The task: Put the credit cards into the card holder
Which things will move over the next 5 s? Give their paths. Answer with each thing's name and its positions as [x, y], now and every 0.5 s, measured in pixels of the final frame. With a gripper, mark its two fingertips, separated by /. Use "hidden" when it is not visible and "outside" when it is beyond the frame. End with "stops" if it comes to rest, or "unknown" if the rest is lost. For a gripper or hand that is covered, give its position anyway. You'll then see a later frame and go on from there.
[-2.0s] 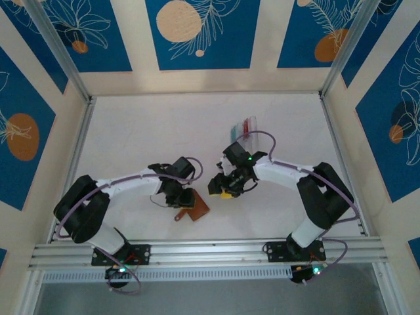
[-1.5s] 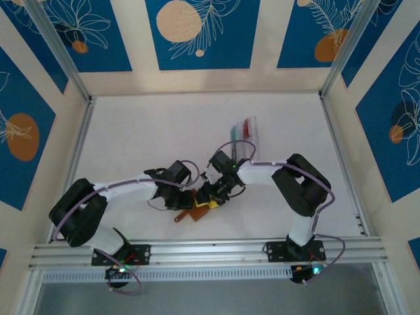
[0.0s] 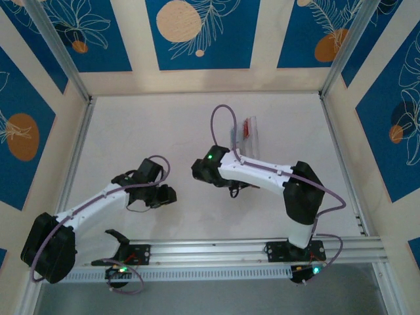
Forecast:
brown leather card holder: [241, 179] [224, 189] [222, 192] stops
robot's left gripper: [169, 201]/[174, 199] [168, 201]/[174, 199] [180, 196]/[189, 194] [205, 191]/[216, 192] [204, 195]/[215, 196] stops
robot's right gripper: [252, 178]/[253, 177] [218, 196]/[226, 191] [221, 179]/[232, 178] [239, 183]/[246, 185] [238, 184]/[243, 185] [239, 184]/[240, 184] [235, 183]/[235, 183] [225, 190]/[225, 190] stops

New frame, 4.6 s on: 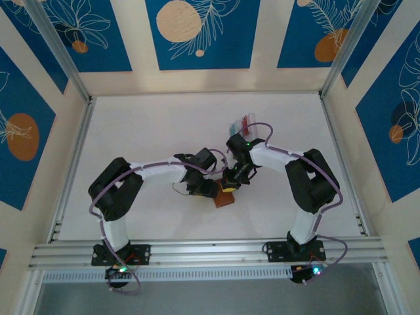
robot's left gripper: [204, 195]/[214, 197] [204, 195]/[214, 197] [204, 195]/[214, 197] [204, 195]/[214, 197] [204, 196]/[214, 197] [204, 196]/[214, 197] [204, 196]/[214, 197] [204, 196]/[214, 197] [203, 195]/[214, 196] [178, 172]/[196, 170] [142, 147]/[166, 143]
robot's right gripper: [224, 190]/[225, 190] [224, 190]/[225, 190] [226, 188]/[226, 188] [226, 186]/[226, 186] [224, 188]/[224, 188] [224, 188]/[224, 188] [223, 189]/[224, 189] [223, 190]/[223, 190] [222, 190]/[223, 190] [208, 172]/[221, 173] [245, 136]/[268, 140]

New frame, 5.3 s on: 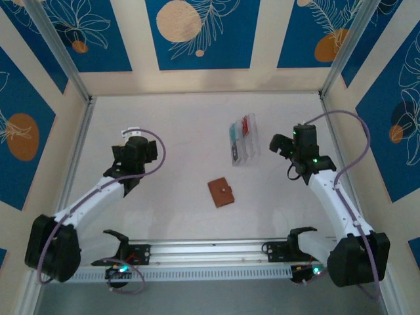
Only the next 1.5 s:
robot's left gripper: [122, 146]/[148, 142] [108, 159]/[131, 154] [112, 155]/[135, 151] [117, 153]/[140, 151]
robot's right gripper: [277, 141]/[300, 150] [276, 155]/[300, 157] [269, 148]/[290, 149] [268, 145]/[289, 145]

